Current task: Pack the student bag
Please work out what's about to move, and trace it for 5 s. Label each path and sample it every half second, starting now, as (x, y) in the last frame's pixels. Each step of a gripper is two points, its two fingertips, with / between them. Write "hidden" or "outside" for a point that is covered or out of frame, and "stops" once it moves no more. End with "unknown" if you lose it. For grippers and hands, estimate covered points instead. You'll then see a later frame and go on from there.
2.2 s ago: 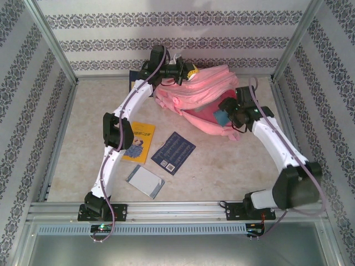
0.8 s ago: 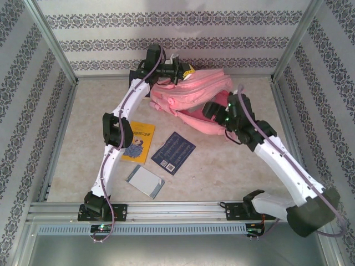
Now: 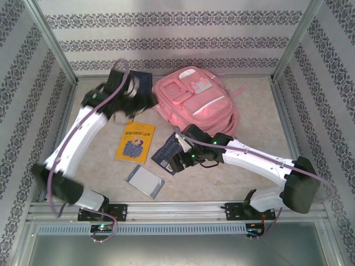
white notebook with grey edges: (145, 181) (145, 181) (145, 181) (143, 180) (149, 181) (149, 181) (148, 182) (149, 180) (152, 165) (156, 145) (159, 135)
navy book with QR code: (174, 154) (174, 154) (174, 154) (174, 154) (174, 154) (174, 154) (174, 154) (174, 153) (176, 149) (178, 146) (178, 146)
robot's left gripper: (143, 110)/(157, 103) (123, 164)/(135, 155) (127, 173)/(139, 164) (128, 174)/(139, 164) (132, 179)/(140, 169) (132, 179)/(140, 169) (132, 179)/(140, 169) (132, 179)/(140, 169) (128, 162)/(140, 152) (143, 150)/(150, 141) (148, 141)/(153, 130)
robot's right gripper: (174, 166)/(187, 159) (165, 187)/(166, 186) (161, 189)/(161, 188) (163, 172)/(164, 171) (162, 178)/(170, 177) (158, 179)/(165, 178) (162, 180)/(165, 180) (158, 177)/(158, 177) (160, 159)/(160, 159) (164, 140)/(164, 140) (166, 129)/(167, 129)

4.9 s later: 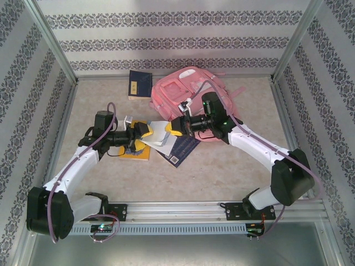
white notebook with grey edges: (158, 136) (163, 130) (168, 121) (169, 118) (171, 111) (173, 105) (197, 107) (224, 121) (235, 144) (237, 150) (235, 155)
robot's left gripper: (148, 142)/(153, 132) (150, 126)/(155, 119) (159, 121)/(160, 118) (159, 115)/(160, 114) (161, 105)/(161, 104) (166, 103)/(166, 102) (169, 104)/(174, 97) (186, 109)/(198, 108) (200, 104)/(209, 103) (206, 99)/(216, 99) (214, 104)/(220, 103)
robot's right gripper: (166, 130)/(166, 130) (174, 125)/(174, 125) (179, 120)/(179, 120) (182, 121)/(189, 131) (173, 109)/(178, 121) (175, 102)/(176, 107) (188, 103)/(189, 105) (234, 129)/(236, 131) (241, 145)/(243, 147) (242, 148)/(244, 149) (240, 153)/(243, 154)

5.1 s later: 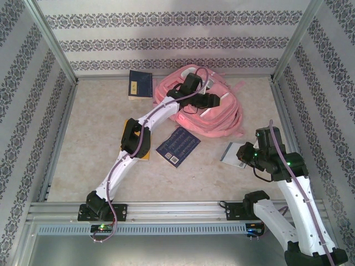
pink backpack: (200, 101) (201, 102) (203, 104) (198, 98) (194, 95) (191, 93) (191, 95) (192, 100) (194, 105) stops
white notebook with grey edges: (235, 155) (236, 157) (242, 149) (234, 125) (212, 101) (196, 100) hidden hidden hidden hidden hidden
robot's left gripper: (214, 105)/(220, 104) (216, 107)/(217, 107) (216, 100)/(216, 100) (196, 71)/(196, 71) (192, 66)/(192, 65) (188, 61)/(188, 60) (185, 59)/(185, 59) (192, 74)/(194, 68) (178, 99)/(188, 95) (162, 133)/(171, 131) (164, 139)/(172, 137)
robot's right gripper: (240, 153)/(242, 154) (241, 155)/(243, 156) (246, 148)/(248, 150) (239, 123)/(241, 125) (214, 98)/(215, 100) (181, 83)/(189, 94) (194, 81)/(205, 93) (215, 111)/(230, 120) (203, 134)/(217, 138) (187, 149)/(193, 152) (187, 151)/(190, 153)

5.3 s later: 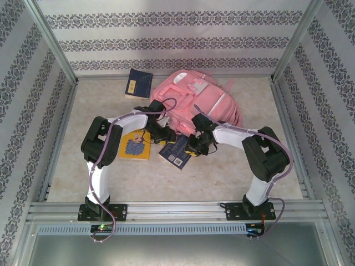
navy book with QR code: (180, 150) (183, 152) (184, 153) (186, 154) (186, 154) (186, 154) (187, 154) (186, 153) (178, 145) (180, 128) (183, 122)
robot's left gripper: (168, 143)/(175, 142) (170, 149)/(176, 148) (170, 149)/(176, 148) (170, 149)/(176, 148) (170, 149)/(176, 148) (170, 149)/(176, 148) (179, 152)/(183, 152) (181, 152)/(182, 152) (171, 148)/(172, 148) (173, 128)/(174, 128) (175, 125)/(176, 124)
robot's right gripper: (187, 152)/(189, 153) (191, 152)/(193, 153) (193, 154)/(198, 156) (196, 154)/(201, 156) (196, 153)/(201, 156) (201, 155)/(205, 158) (198, 156)/(202, 158) (197, 155)/(201, 158) (194, 148)/(206, 153) (190, 121)/(200, 129) (190, 123)/(191, 124)

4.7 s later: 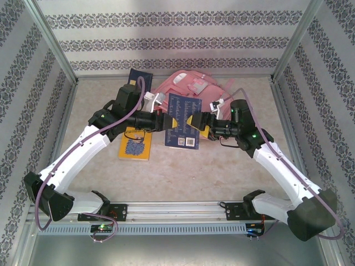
navy book with QR code: (183, 121) (184, 122) (188, 122) (186, 116) (191, 113) (191, 116) (192, 88) (197, 83) (202, 79) (234, 101) (250, 130)
robot's left gripper: (175, 125)/(176, 125) (171, 126)/(177, 124) (167, 126)/(176, 120) (176, 120)/(181, 113) (179, 110)/(180, 108) (184, 112)/(184, 111) (183, 88)/(183, 87) (192, 79)/(192, 78) (192, 78)/(192, 77) (195, 85)/(204, 80) (206, 107)/(215, 105)
robot's right gripper: (187, 122)/(195, 129) (192, 124)/(192, 124) (195, 122)/(196, 123) (193, 116)/(193, 117) (200, 115)/(200, 116) (200, 117)/(201, 118) (211, 111)/(215, 118) (207, 93)/(208, 100) (205, 84)/(205, 85) (235, 102)/(235, 104) (255, 135)/(256, 136)

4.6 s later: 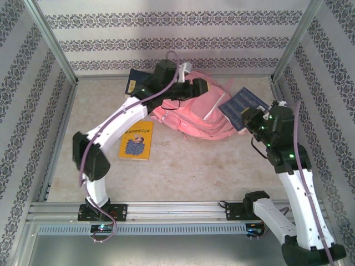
pink backpack: (196, 105) (196, 105) (198, 105) (199, 107) (198, 114) (194, 124) (194, 126) (194, 126) (196, 122) (196, 117) (193, 114)
navy book with QR code: (245, 110) (252, 137) (244, 149) (250, 150) (254, 151) (251, 152) (245, 155) (245, 154) (247, 146) (236, 133) (222, 122)
robot's left gripper: (198, 92)/(208, 88) (208, 108)/(217, 106) (214, 107)/(220, 106) (220, 109)/(220, 109) (209, 120)/(209, 120) (199, 139)/(205, 140) (205, 134)/(209, 135) (206, 136)/(206, 136) (210, 117)/(210, 117) (198, 86)/(198, 86) (196, 76)/(196, 76)
robot's right gripper: (244, 112)/(245, 113) (254, 139)/(255, 140) (245, 149)/(247, 150) (245, 153)/(247, 154) (256, 152)/(258, 153) (250, 153)/(252, 154) (246, 155)/(247, 156) (246, 155)/(248, 156) (254, 148)/(255, 149) (236, 138)/(237, 139) (213, 120)/(214, 121)

